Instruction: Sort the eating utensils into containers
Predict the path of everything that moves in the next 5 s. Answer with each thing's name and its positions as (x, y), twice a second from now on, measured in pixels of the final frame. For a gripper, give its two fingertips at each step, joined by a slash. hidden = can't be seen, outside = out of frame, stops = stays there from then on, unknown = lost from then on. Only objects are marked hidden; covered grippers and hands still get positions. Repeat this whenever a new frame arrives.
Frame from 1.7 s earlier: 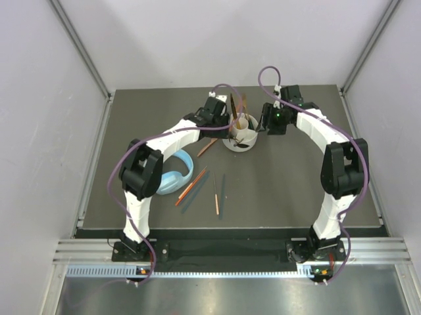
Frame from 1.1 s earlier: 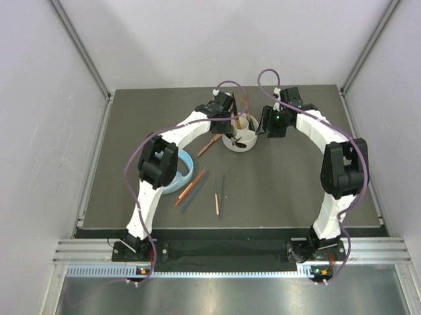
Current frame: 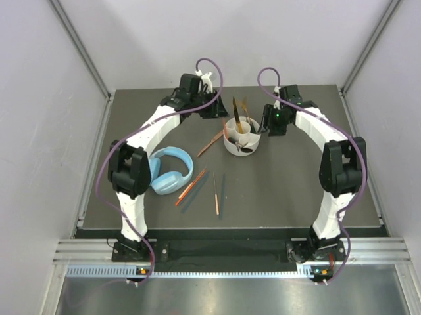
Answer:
orange fork: (225, 126) (223, 126) (228, 137) (233, 141) (233, 140) (232, 140) (232, 140) (232, 140) hidden hidden (234, 141)
gold spoon with dark handle: (249, 116) (251, 128) (258, 133) (261, 132) (261, 133) (261, 131) hidden hidden (261, 131) (261, 131) hidden
black spoon: (242, 147) (251, 143) (261, 133) (263, 129) (264, 130) (264, 129) hidden hidden (264, 129) stops
gold fork with dark handle: (237, 115) (235, 117) (228, 122) (225, 124) (225, 123) (225, 123) (225, 123) (225, 123) (225, 125) (225, 125) hidden
robot's left gripper: (222, 116)/(228, 115) (202, 101)/(209, 99) (197, 115)/(205, 113) (197, 123)/(204, 121) (200, 126)/(207, 124) (201, 129)/(208, 127) (208, 134)/(215, 131) (210, 135)/(217, 132) (208, 140)/(214, 138) (206, 142)/(213, 140) (205, 143)/(211, 141)
robot's right gripper: (258, 133)/(268, 135) (255, 125)/(265, 126) (257, 112)/(268, 114) (260, 114)/(272, 115) (267, 116)/(281, 118) (279, 89)/(295, 92) (255, 134)/(271, 133) (238, 152)/(252, 144) (235, 149)/(248, 139) (229, 150)/(241, 140) (227, 143)/(233, 138)

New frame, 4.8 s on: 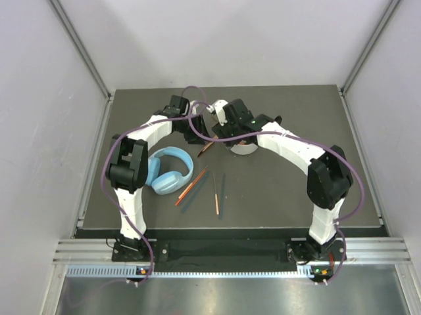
orange fork: (234, 141) (234, 140) (235, 139) (233, 131) (229, 126) (226, 129) hidden (227, 133) (226, 131) (223, 127) (223, 127)
gold spoon with dark handle: hidden hidden (249, 144) (248, 145) (248, 145) (249, 145) hidden hidden hidden hidden (262, 134)
black spoon: (264, 130) (261, 137) (254, 146) (254, 146) (253, 146) (253, 146) hidden (265, 131) hidden hidden (265, 132)
robot's left gripper: (205, 143)/(212, 141) (204, 143)/(211, 141) (210, 142)/(216, 140) (222, 148)/(229, 146) (220, 151)/(227, 148) (216, 154)/(223, 152) (214, 154)/(221, 152) (212, 152)/(218, 150) (211, 151)/(218, 149) (202, 145)/(209, 143) (193, 148)/(201, 145)
robot's right gripper: (225, 143)/(235, 134) (228, 136)/(229, 135) (228, 131)/(229, 131) (225, 119)/(226, 118) (222, 113)/(223, 113) (217, 116)/(218, 115) (221, 124)/(222, 124) (221, 132)/(227, 126) (220, 111)/(231, 103) (233, 141)/(244, 132) (229, 179)/(239, 171)

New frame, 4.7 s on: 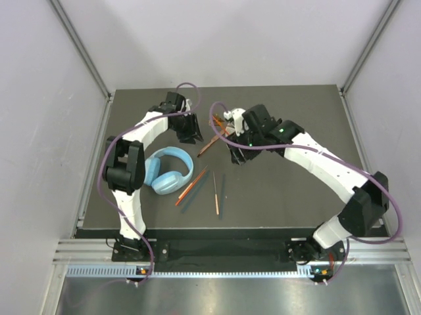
dark blue plastic knife: (222, 196) (222, 196) (222, 196) (222, 196) (222, 196) (222, 197) (222, 197) (223, 197) (226, 197) (232, 192) (239, 144)
robot's left gripper: (196, 143)/(203, 141) (190, 149)/(197, 147) (187, 151)/(194, 149) (186, 155)/(192, 153) (185, 155)/(192, 152) (184, 154)/(191, 152) stops
robot's right gripper: (233, 161)/(244, 153) (225, 186)/(234, 179) (223, 191)/(232, 186) (224, 196)/(229, 192) (224, 195)/(230, 192) (221, 191)/(228, 187) (222, 194)/(228, 190) (220, 196)/(227, 192) (225, 195)/(225, 195) (231, 189)/(231, 189) (238, 133)/(238, 133)

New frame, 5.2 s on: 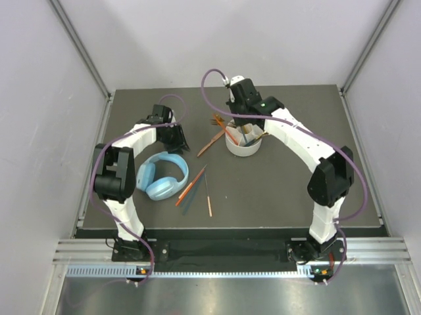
orange fork: (226, 130) (227, 126) (226, 121) hidden hidden hidden hidden hidden hidden hidden (230, 138)
dark blue plastic knife: (241, 126) (234, 125) (231, 128) (230, 128) (230, 119) hidden hidden hidden hidden hidden hidden
gold spoon with dark handle: (261, 136) (259, 138) (253, 142) (244, 145) (239, 143) (237, 143) (238, 144) (242, 145) (245, 145) hidden hidden
black spoon: (263, 135) (260, 138) (256, 142) (248, 148) (241, 148) (239, 147) (240, 147) (245, 147) (249, 148) hidden hidden
gold fork with dark handle: (224, 123) (225, 122) hidden hidden hidden hidden hidden hidden hidden hidden (224, 134)
robot's left gripper: (183, 152)/(189, 150) (183, 153)/(190, 150) (183, 154)/(190, 151) (184, 154)/(190, 151) (194, 159)/(200, 157) (197, 160)/(203, 158) (197, 161)/(204, 159) (198, 158)/(204, 157) (197, 158)/(204, 157) (197, 159)/(203, 157) (201, 148)/(207, 146)
robot's right gripper: (238, 119)/(238, 119) (229, 115)/(229, 114) (229, 127)/(229, 127) (226, 120)/(226, 120) (225, 106)/(225, 106) (227, 105)/(228, 104) (230, 107)/(230, 107) (230, 119)/(230, 118) (229, 124)/(230, 123) (229, 128)/(233, 126) (236, 131)/(243, 127)

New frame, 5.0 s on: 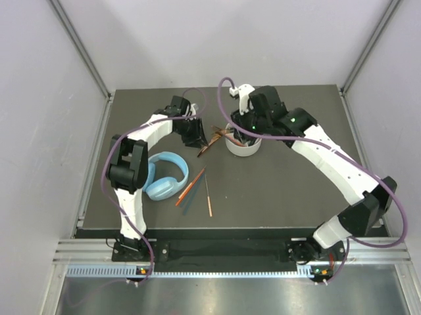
thin peach-handled utensil: (209, 195) (209, 195) (209, 195) (209, 195) (209, 196) (209, 198) (220, 187) hidden hidden hidden hidden
dark blue chopstick: (193, 194) (193, 194) (193, 194) (193, 194) (195, 197) (197, 202) (202, 205) stops
robot's left gripper: (201, 147)/(208, 145) (189, 140)/(197, 138) (162, 137)/(171, 133) (163, 152)/(171, 148) (164, 152)/(172, 148) (164, 152)/(172, 148) (167, 151)/(175, 147) (169, 151)/(176, 147) (170, 151)/(178, 148) stops
robot's right gripper: (235, 136)/(242, 132) (222, 179)/(230, 173) (212, 195)/(220, 189) (208, 204)/(215, 198) (208, 205)/(215, 199) (213, 201)/(213, 201) (227, 193)/(228, 193) (230, 174)/(230, 174) (240, 134)/(241, 134) (239, 128)/(239, 127) (235, 130)/(235, 130)

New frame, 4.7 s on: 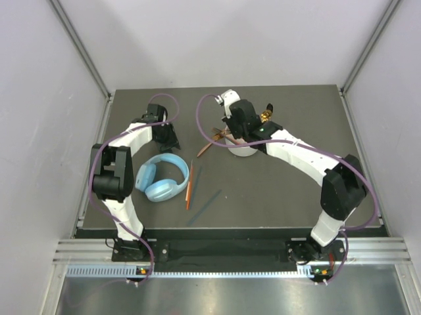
robot's left gripper: (173, 152)/(180, 148) (173, 152)/(181, 149) (174, 153)/(181, 150) (174, 152)/(182, 149) (175, 140)/(183, 137) (166, 146)/(173, 142) (166, 149)/(173, 146) (164, 154)/(172, 150) (160, 153)/(168, 149) stops
robot's right gripper: (235, 125)/(235, 125) (234, 136)/(235, 136) (233, 139)/(236, 137) (237, 143)/(241, 140) (219, 167)/(225, 163) (198, 183)/(207, 179) (193, 190)/(202, 185) (194, 195)/(204, 190) (189, 194)/(199, 190) (188, 191)/(197, 188) (194, 191)/(200, 189)

